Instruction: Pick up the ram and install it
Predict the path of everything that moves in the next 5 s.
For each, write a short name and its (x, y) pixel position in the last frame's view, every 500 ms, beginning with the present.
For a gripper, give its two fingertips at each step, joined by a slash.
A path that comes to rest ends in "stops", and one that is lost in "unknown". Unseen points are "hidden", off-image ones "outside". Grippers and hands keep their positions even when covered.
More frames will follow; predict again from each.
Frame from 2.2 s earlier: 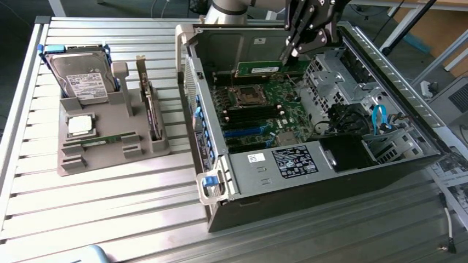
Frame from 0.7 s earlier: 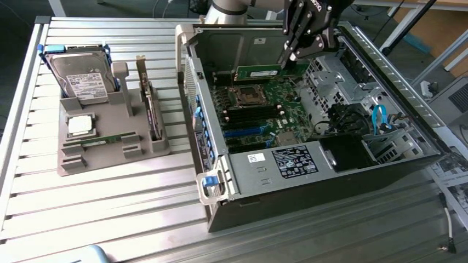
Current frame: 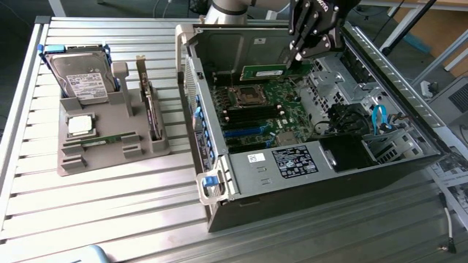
green RAM stick: (276, 72) (282, 71) (282, 71) (282, 72) (281, 74) (280, 76) (279, 78) stops
black robot gripper: (289, 69)/(287, 66) (295, 69)/(293, 66) (295, 69)/(294, 66) (295, 70)/(293, 67) (294, 71)/(292, 68) (292, 74)/(291, 71) (291, 76)/(290, 73) (290, 78)/(288, 75) stops

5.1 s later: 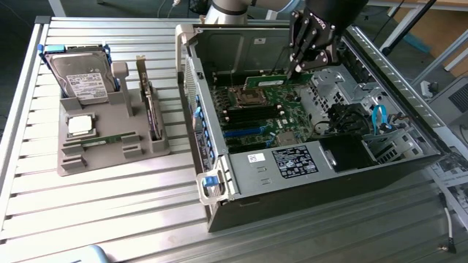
green RAM stick: (277, 81) (275, 79) (274, 76) (273, 73) (271, 72) stops
black robot gripper: (289, 79)/(287, 76) (287, 76)/(286, 73) (286, 73)/(284, 70) (284, 71)/(283, 68) (282, 69)/(281, 66) stops

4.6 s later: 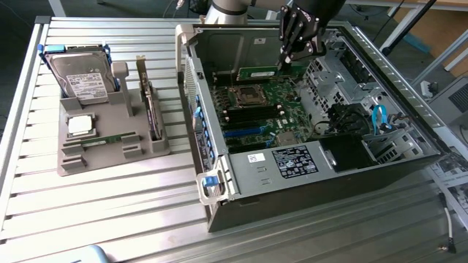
green RAM stick: (268, 72) (269, 72) (270, 72) (272, 72) (275, 72) (276, 72) (277, 73) (275, 76) (274, 79) (273, 81) (272, 84)
black robot gripper: (279, 70)/(278, 67) (280, 70)/(279, 67) (281, 70)/(280, 67) (283, 70)/(281, 67) (286, 70)/(284, 67) (287, 70)/(286, 67) (288, 71)/(286, 68) (286, 74)/(285, 71) (285, 77)/(283, 74) (283, 79)/(282, 76) (282, 82)/(281, 79)

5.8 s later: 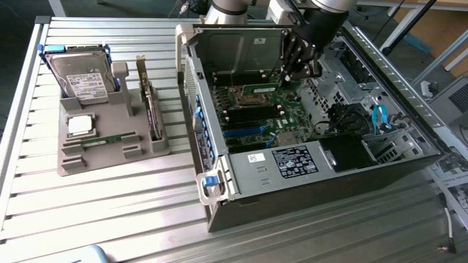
green RAM stick: (270, 88) (269, 92) (267, 95) (266, 98) (265, 100) (263, 103) (262, 106) stops
black robot gripper: (280, 86)/(279, 83) (278, 89)/(277, 86) (277, 92)/(275, 90) (275, 95)/(274, 93) (274, 98)/(273, 95) (273, 101)/(272, 98) (272, 103)/(270, 100) (271, 105)/(269, 102) stops

